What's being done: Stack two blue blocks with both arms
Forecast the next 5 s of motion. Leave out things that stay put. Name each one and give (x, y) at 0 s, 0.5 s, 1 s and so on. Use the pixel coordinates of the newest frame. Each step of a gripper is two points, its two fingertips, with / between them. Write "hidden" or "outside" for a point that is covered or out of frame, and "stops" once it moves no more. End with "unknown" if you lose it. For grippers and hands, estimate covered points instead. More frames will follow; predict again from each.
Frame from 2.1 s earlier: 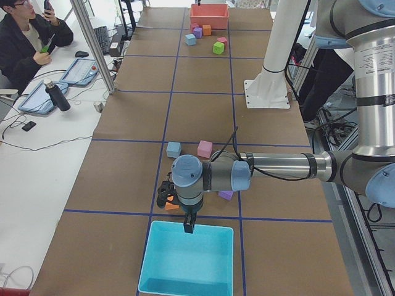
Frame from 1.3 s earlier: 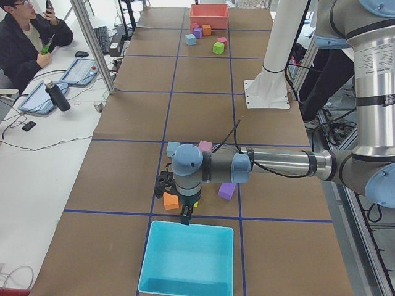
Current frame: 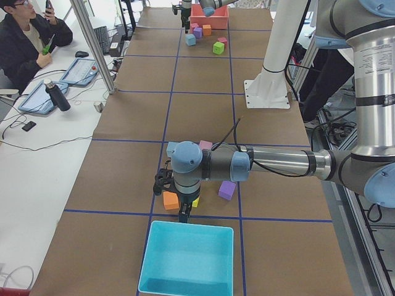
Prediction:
light blue block: (191, 39) (191, 39) (191, 39) (189, 41) (182, 46) (183, 60) (191, 79) (197, 88) (196, 89) stops
robot's left gripper: (186, 219)/(191, 197) (184, 218)/(190, 196) (184, 218)/(190, 196) (184, 218)/(190, 196) (184, 218)/(190, 196) (184, 218)/(190, 196) (184, 219)/(191, 196) (185, 219)/(191, 196) (185, 218)/(191, 196) (185, 218)/(191, 196) (172, 206)/(181, 185)
robot's right gripper: (186, 33)/(183, 28) (189, 39)/(186, 34) (192, 43)/(189, 37) (192, 45)/(190, 41) (184, 45)/(182, 42) (182, 64)/(182, 60) (191, 87)/(193, 81) (197, 93)/(198, 88) (195, 95)/(196, 89) (188, 88)/(190, 79) (168, 55)/(170, 47)

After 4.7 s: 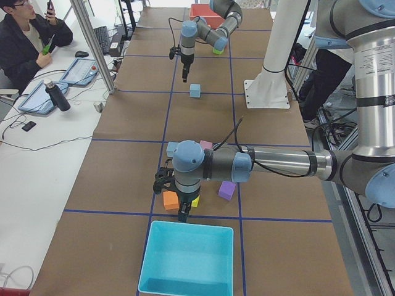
light blue block: (173, 150) (173, 150) (173, 150) (173, 150) (173, 150) (173, 150) (174, 149) (174, 148) (175, 143) (173, 107) (180, 96)
robot's left gripper: (183, 217)/(190, 195) (159, 196)/(171, 176) (144, 174)/(154, 155) (160, 153)/(169, 137) (172, 153)/(176, 138) (172, 152)/(174, 138) (170, 156)/(173, 142) (174, 155)/(177, 143) (174, 145)/(177, 137) (172, 114)/(174, 107) (187, 92)/(188, 85)
robot's right gripper: (181, 77)/(183, 68) (163, 41)/(164, 35) (168, 14)/(167, 8) (188, 5)/outside (194, 4)/outside stops

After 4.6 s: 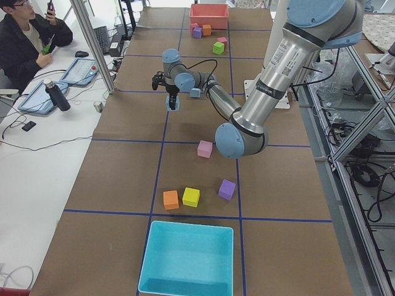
light blue block: (173, 104) (181, 95) (188, 87) (194, 81) stops
robot's left gripper: (173, 111)/(175, 104) (188, 90)/(189, 84) (194, 86)/(195, 80) (194, 87)/(195, 81) (194, 87)/(196, 82) (195, 89)/(197, 82) (193, 82)/(195, 72) (180, 86)/(184, 75) (156, 122)/(166, 111) (156, 181)/(168, 164) (169, 225)/(177, 202)

